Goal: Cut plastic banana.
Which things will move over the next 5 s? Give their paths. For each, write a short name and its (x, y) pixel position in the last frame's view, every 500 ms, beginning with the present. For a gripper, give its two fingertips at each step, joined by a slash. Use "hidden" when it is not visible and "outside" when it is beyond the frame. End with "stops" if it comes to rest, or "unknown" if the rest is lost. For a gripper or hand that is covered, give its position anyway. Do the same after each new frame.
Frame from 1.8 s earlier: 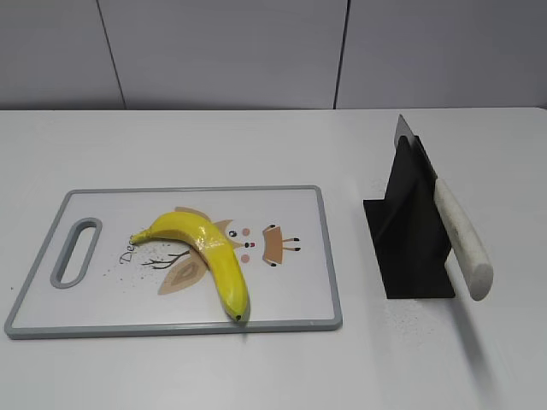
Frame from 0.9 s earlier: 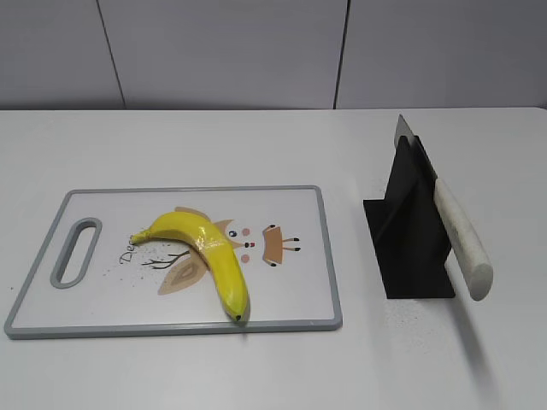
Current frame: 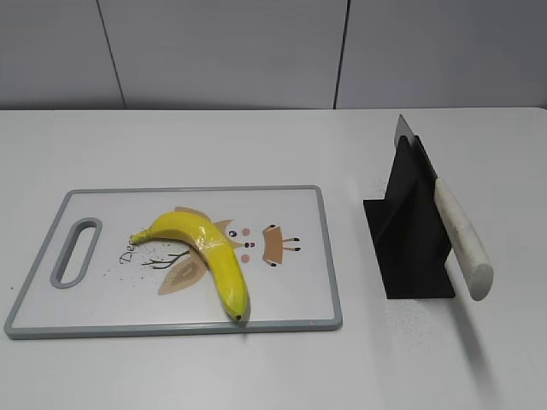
white-handled kitchen knife: (444, 207) (444, 207) (444, 207) (444, 207) (444, 207) (445, 206) (460, 176) (474, 146) (489, 116) (477, 14) (351, 18)
robot's right gripper: outside outside outside (504, 253)/outside (448, 222)/(511, 224) (438, 256)/(486, 260) (448, 267)/(465, 269) (471, 236)/(488, 237) (513, 175)/(533, 177) (517, 69)/(535, 68) (419, 51)/(427, 41)

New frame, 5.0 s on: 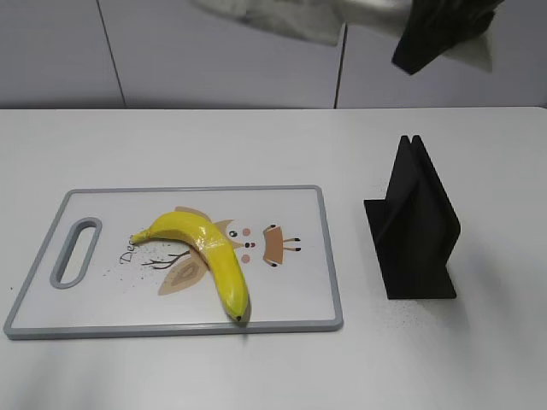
white-handled kitchen knife: (340, 19) (257, 112) (239, 127) (224, 131) (224, 190) (227, 221) (225, 187) (223, 135) (221, 122) (237, 118) (276, 100)
robot's left gripper: outside (64, 34)/(72, 101) (138, 111)/(138, 165) (124, 135)/(124, 142) (147, 188)/(147, 189) (170, 242)/(171, 243) (159, 211)/(159, 212) (132, 130)/(132, 131) (143, 104)/(145, 142) (71, 67)/(106, 106) outside/(0, 84)
robot's right gripper: (409, 60)/(415, 49) (355, 125)/(354, 113) (334, 138)/(329, 126) (314, 136)/(311, 124) (307, 170)/(305, 160) (314, 242)/(311, 232) (317, 215)/(314, 206) (321, 138)/(318, 126) (318, 139)/(316, 128) (322, 139)/(322, 128) (320, 137)/(330, 131)

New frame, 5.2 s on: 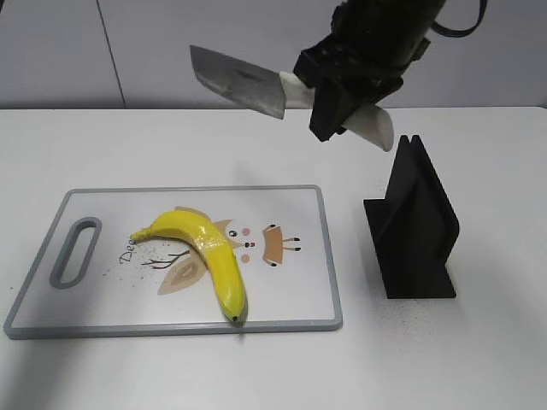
white-handled kitchen knife: (289, 95) (402, 113) (458, 139) (465, 176) (460, 181) (452, 195) (445, 209) stops
robot's right gripper: (323, 130)/(335, 126) (424, 149)/(441, 148) (469, 179)/(488, 180) (467, 217)/(485, 219) (461, 227)/(479, 228) (444, 245)/(476, 245) (441, 254)/(513, 245) outside outside outside outside

